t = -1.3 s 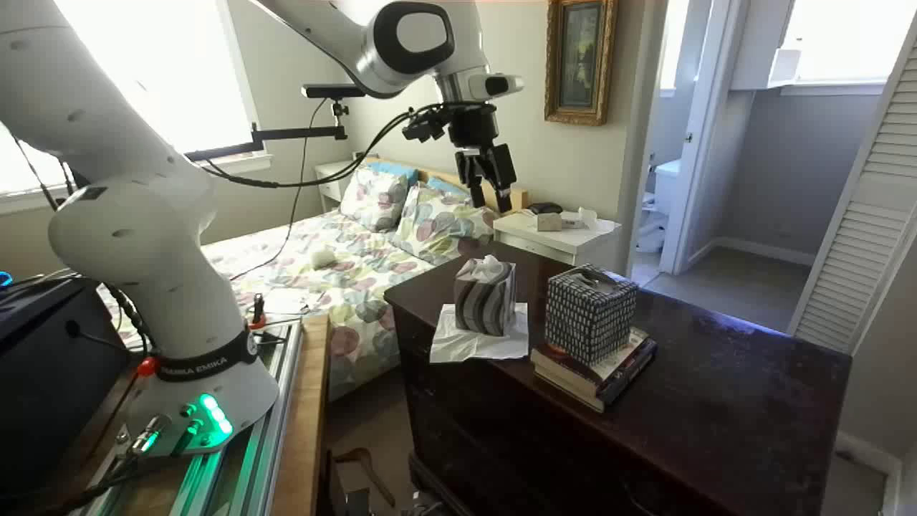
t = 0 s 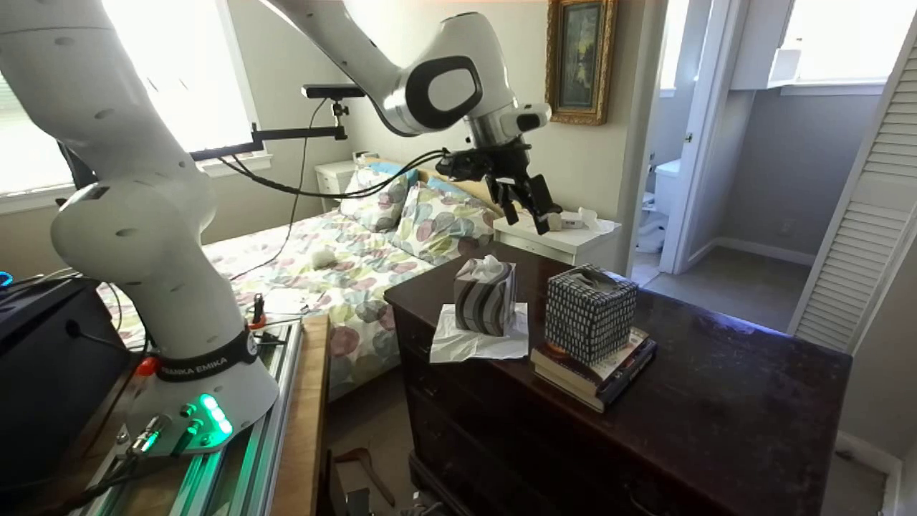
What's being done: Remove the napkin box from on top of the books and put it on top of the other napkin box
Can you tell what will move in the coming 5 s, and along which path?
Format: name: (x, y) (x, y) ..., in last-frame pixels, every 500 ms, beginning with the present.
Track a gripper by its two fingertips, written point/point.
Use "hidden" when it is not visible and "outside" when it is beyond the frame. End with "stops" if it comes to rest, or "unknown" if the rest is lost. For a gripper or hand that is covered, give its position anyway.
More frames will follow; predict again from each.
black-and-white patterned napkin box: (590, 314) (590, 314) (590, 315) (583, 308) (575, 302) (567, 294) (557, 272) (537, 227) (502, 225) (495, 230) (493, 236)
gripper: (543, 231)/(515, 223) (576, 259)/(543, 247) (585, 268)/(551, 256) (582, 279)/(556, 270) (566, 265)/(559, 263) (555, 256)/(555, 255) (548, 238)/(547, 238) (526, 193)/(526, 193) (490, 192)/(489, 191) (475, 203)/(474, 203) (478, 209)/(477, 209)

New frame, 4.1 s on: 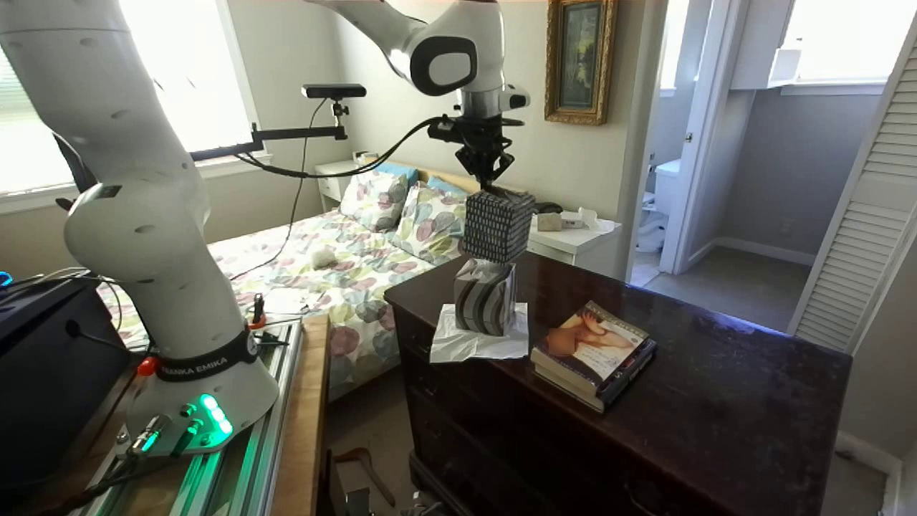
black-and-white patterned napkin box: (497, 225) (495, 231) (493, 237) (491, 242) stops
gripper: (486, 194)/(486, 193) (474, 205)/(474, 204) (478, 210)/(478, 210) (478, 211)/(477, 211) (474, 211)/(474, 211) (472, 212)/(471, 212) (472, 211)/(471, 211) (473, 212)/(469, 212) (484, 211)/(462, 208) (494, 205)/(460, 201) (504, 198)/(475, 194)

